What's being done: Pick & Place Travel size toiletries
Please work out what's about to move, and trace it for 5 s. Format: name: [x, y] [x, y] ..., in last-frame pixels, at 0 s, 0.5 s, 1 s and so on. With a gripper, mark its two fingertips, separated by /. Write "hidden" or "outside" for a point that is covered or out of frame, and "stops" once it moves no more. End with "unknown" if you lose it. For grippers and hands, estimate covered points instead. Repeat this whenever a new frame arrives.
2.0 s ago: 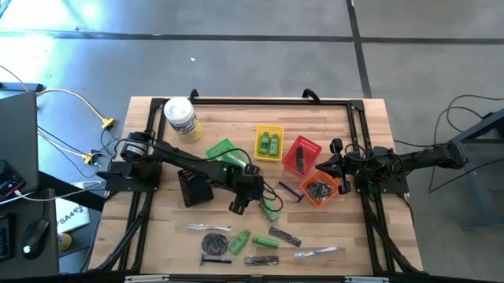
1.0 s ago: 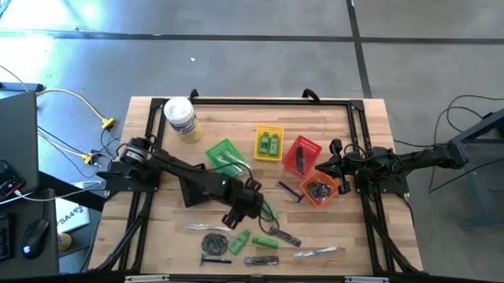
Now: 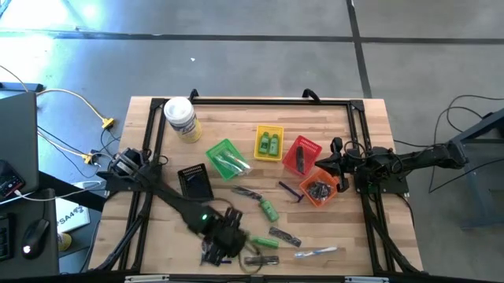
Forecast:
dark blue razor: [215, 260] [215, 260] [215, 260] hidden hidden hidden hidden hidden [215, 214] [200, 183] [186, 171]
robot's left gripper: [236, 234]/[230, 247] [227, 265]/[221, 281] [221, 266]/[217, 281] [219, 252]/[217, 266] [219, 255]/[217, 269] [216, 254]/[215, 263] [213, 261]/[213, 262] [210, 253]/[210, 254] [212, 215]/[212, 217] [206, 181]/[205, 183] [187, 171]/[187, 172]

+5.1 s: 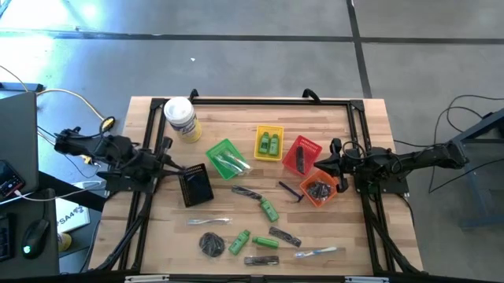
dark blue razor: [184, 170] [183, 172] [183, 172] [183, 172] [185, 170] [193, 159] hidden hidden hidden hidden hidden
robot's left gripper: [187, 172]/[186, 172] [186, 173]/[185, 174] [185, 174]/[185, 175] [184, 175]/[184, 176] [187, 173]/[186, 174] [195, 159]/[195, 160] [207, 154]/[207, 155] [200, 170]/[199, 170] [192, 176]/[192, 177] [197, 186]/[196, 186] [197, 191]/[196, 191]

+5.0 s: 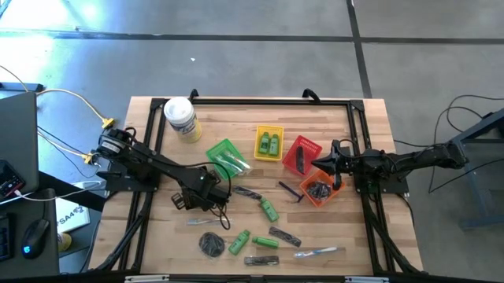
robot's left gripper: [197, 191]/[196, 191] [197, 183]/[191, 188] [198, 169]/[195, 175] [218, 162]/[218, 162] [216, 156]/[216, 156] [204, 155]/[204, 155] stops

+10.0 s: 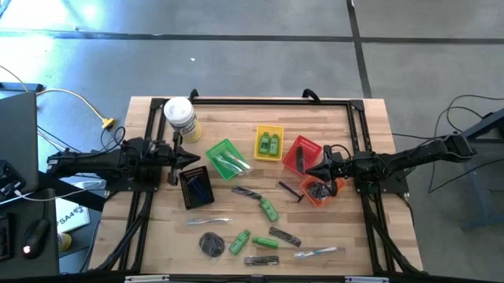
wrapped black comb: [285, 237] [285, 237] [285, 237] [285, 237] [285, 237] [285, 237] [285, 236] [284, 233] [288, 226] stops
robot's right gripper: [305, 171]/[305, 171] [305, 172]/[305, 172] [301, 179]/[301, 179] [296, 219]/[296, 219] [288, 243]/[289, 239] [287, 251]/[289, 237] [287, 239]/[290, 226] [288, 228]/[291, 216] [292, 223]/[294, 210] [293, 230]/[295, 217] [292, 232]/[294, 220]

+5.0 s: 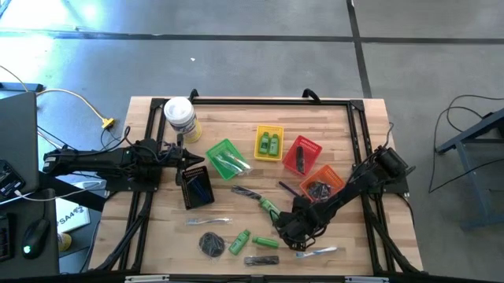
wrapped black comb: [287, 226] [286, 226] [286, 226] [286, 225] [285, 223] [286, 216] [297, 201] [314, 183] [313, 180] [308, 185] [308, 185]
robot's right gripper: [292, 232]/[294, 220] [293, 227]/[294, 222] [292, 226]/[292, 225] [292, 226]/[292, 226] [291, 224]/[291, 224] [294, 215]/[294, 215] [305, 192]/[305, 192] [318, 179]/[318, 178] [326, 173]/[326, 173] [321, 180]/[321, 180] [308, 185]/[308, 181]

